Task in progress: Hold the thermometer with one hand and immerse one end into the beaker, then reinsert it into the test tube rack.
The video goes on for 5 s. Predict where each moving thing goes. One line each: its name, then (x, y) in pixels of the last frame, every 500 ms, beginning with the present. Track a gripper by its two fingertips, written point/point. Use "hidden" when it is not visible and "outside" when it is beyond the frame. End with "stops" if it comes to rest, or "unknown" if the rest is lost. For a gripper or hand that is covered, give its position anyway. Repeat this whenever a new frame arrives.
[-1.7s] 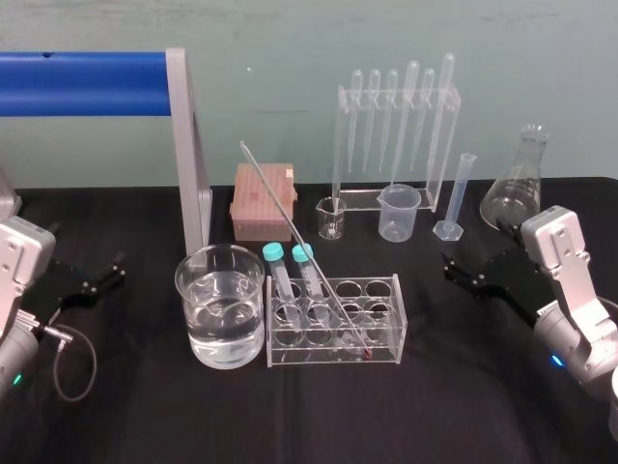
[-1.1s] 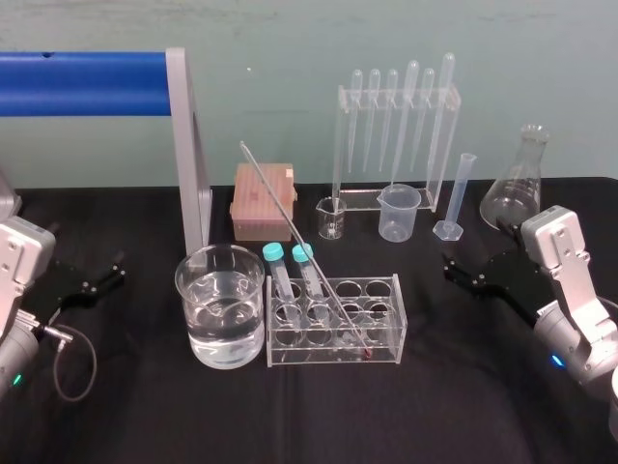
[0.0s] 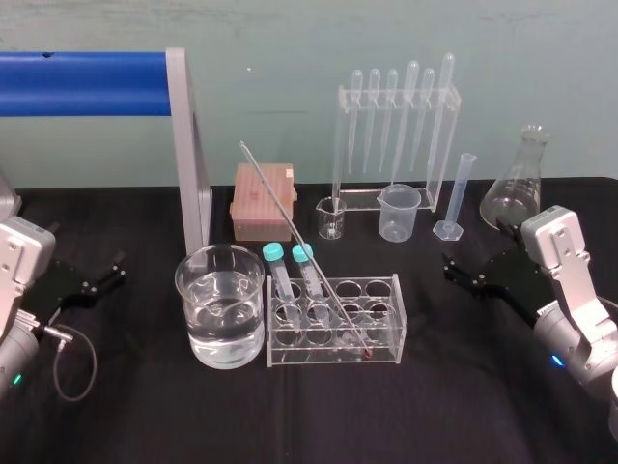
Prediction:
glass thermometer with red tip: (305, 248) (305, 248) (305, 248) (305, 248) (305, 248) (305, 248) (305, 247) (309, 236) (327, 190) (325, 155) (272, 177)
robot's right gripper: (444, 247)/(495, 220) (395, 239)/(441, 211) (313, 243)/(351, 202) (256, 234)/(293, 193) (257, 232)/(290, 195) (267, 221)/(283, 204) (277, 215)/(280, 212) (279, 208)/(282, 204) (314, 164)/(317, 161) (336, 64)/(340, 60) (201, 57)/(204, 53)

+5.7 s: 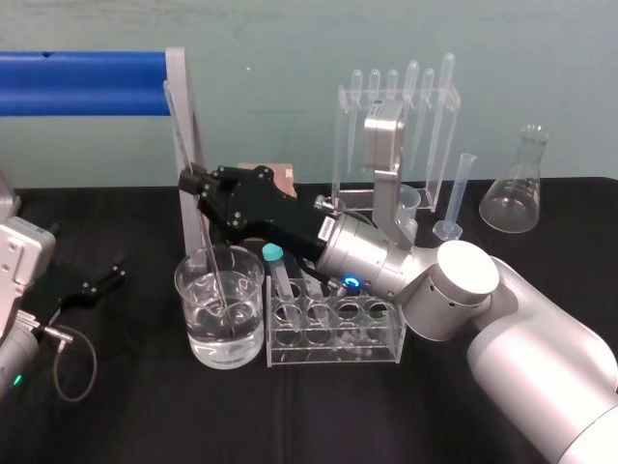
glass thermometer with red tip: (199, 208) (200, 223) stops
robot's right gripper: (180, 173)/(183, 169) (180, 190)/(182, 186) stops

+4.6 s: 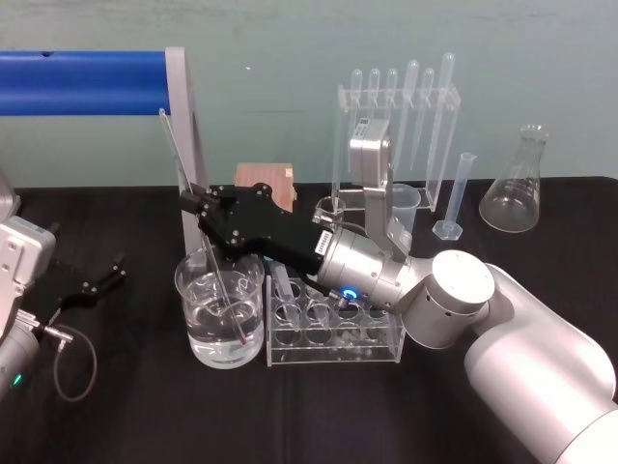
glass thermometer with red tip: (202, 226) (203, 227) (205, 227) (204, 208) (252, 159) (372, 114) (372, 181) (354, 187) (338, 209) (329, 230) (326, 240)
robot's right gripper: (181, 193)/(184, 190) (182, 195)/(185, 191) (184, 195)/(186, 191) (182, 197)/(184, 193) (216, 73)/(219, 69) (369, 54)/(373, 51) (362, 147)/(365, 144) (345, 153)/(348, 151) (326, 178)/(329, 175) (310, 206)/(313, 203) (307, 211)/(310, 208)

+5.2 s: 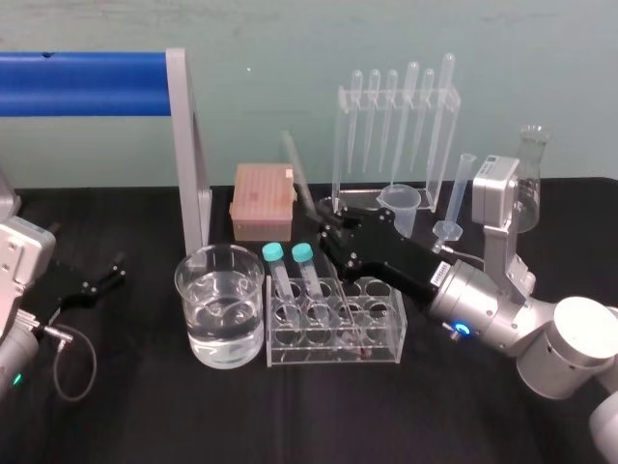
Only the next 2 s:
robot's right gripper: (306, 213)/(310, 208) (294, 219)/(315, 197) (365, 178)/(413, 150) (418, 246)/(468, 229) (418, 242)/(468, 224)

